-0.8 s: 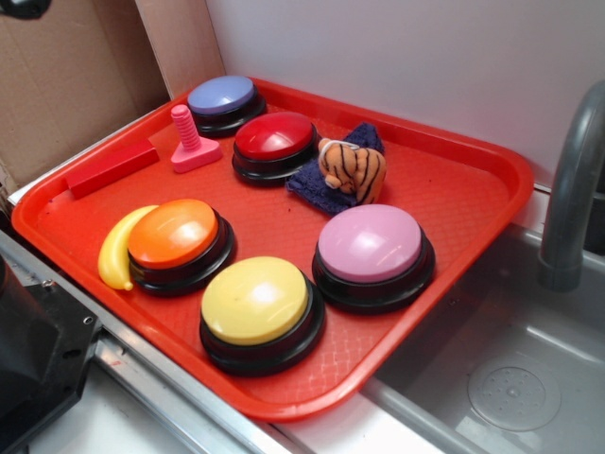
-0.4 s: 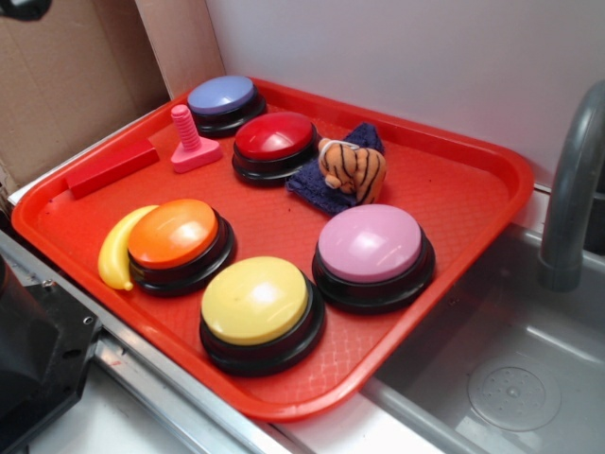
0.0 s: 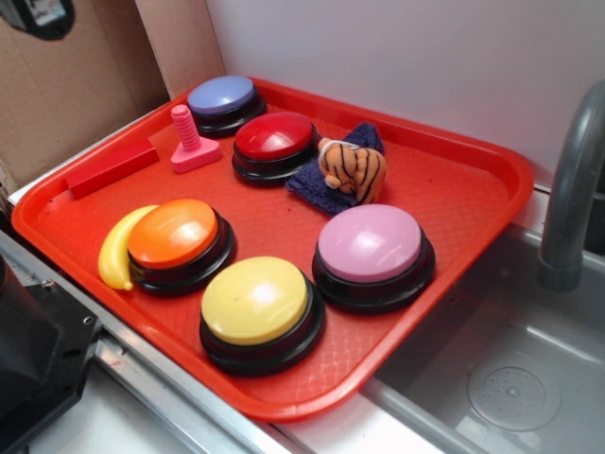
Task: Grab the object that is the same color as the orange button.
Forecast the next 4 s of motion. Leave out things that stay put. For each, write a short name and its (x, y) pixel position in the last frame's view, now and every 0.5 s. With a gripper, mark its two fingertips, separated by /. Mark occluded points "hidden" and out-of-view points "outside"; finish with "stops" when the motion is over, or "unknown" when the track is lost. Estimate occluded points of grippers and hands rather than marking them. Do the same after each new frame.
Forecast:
orange plush tiger: (353, 171) (353, 171) (353, 171) (353, 171) (353, 171) (353, 171) (353, 171) (349, 170) (287, 119)
robot's right gripper: (24, 18)/(67, 35) (128, 23)/(168, 53) (213, 64)/(250, 99) (263, 100)/(302, 136) (319, 134)/(358, 172) (336, 153)/(378, 190) (325, 160)/(363, 187) (328, 166)/(355, 183) (259, 112)/(288, 128)

